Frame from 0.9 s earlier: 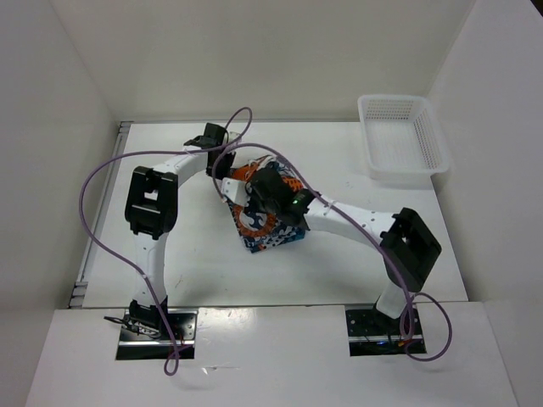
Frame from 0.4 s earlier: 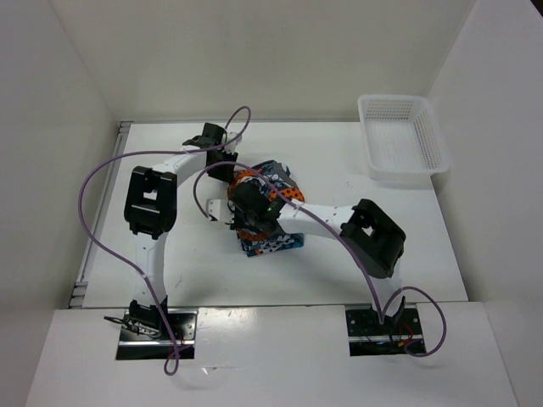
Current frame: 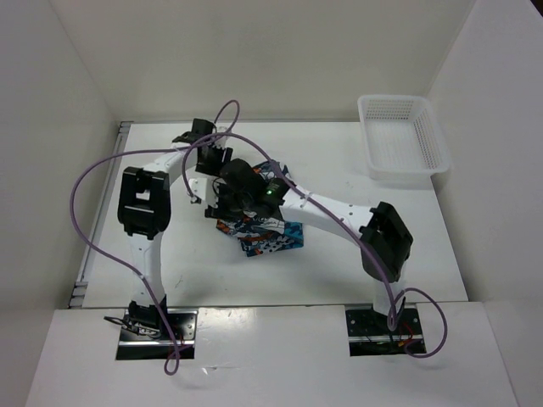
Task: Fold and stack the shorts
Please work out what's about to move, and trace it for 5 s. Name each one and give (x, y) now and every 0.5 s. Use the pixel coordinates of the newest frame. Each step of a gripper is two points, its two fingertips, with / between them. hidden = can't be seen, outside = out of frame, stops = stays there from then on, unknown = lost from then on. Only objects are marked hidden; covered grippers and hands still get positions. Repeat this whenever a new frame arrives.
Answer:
robot's left gripper: (213, 174)/(228, 178) (216, 152)/(233, 158) (234, 189)/(239, 191) (232, 190)/(232, 190) (225, 188)/(241, 193) (214, 201)/(232, 208) (221, 231)/(234, 234) (229, 238)/(229, 238) (228, 239)/(232, 240) (220, 212)/(234, 217) (222, 202)/(239, 208)
robot's right gripper: (217, 216)/(218, 201) (249, 238)/(250, 218) (264, 231)/(264, 230) (269, 235)/(269, 235) (264, 254)/(263, 236) (277, 180)/(288, 170) (275, 182)/(282, 179) (281, 173)/(281, 173) (284, 165)/(293, 166) (291, 151)/(311, 149) (304, 196)/(321, 188)

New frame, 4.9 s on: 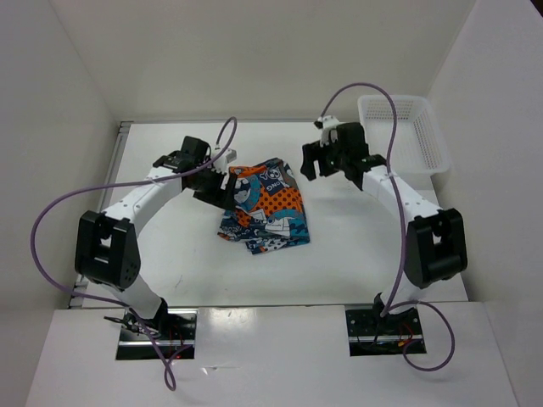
orange and blue patterned shorts: (268, 208) (269, 208) (269, 208) (269, 208) (270, 195) (268, 196) (267, 196) (263, 195) stops
robot's left gripper: (217, 202)/(235, 208) (226, 211)/(242, 217) (237, 209)/(237, 209) (236, 210)/(236, 210) (230, 216)/(230, 216) (223, 211)/(235, 216) (217, 184)/(235, 191) (214, 181)/(230, 187) (211, 154)/(233, 161) (133, 181)/(161, 180) (137, 192)/(165, 191)
robot's right gripper: (301, 170)/(320, 162) (295, 177)/(312, 171) (286, 169)/(301, 167) (288, 169)/(291, 169) (291, 153)/(291, 153) (286, 150)/(302, 153) (295, 146)/(312, 144) (304, 161)/(321, 157) (322, 159)/(346, 149) (385, 164)/(415, 159) (392, 181)/(425, 180)

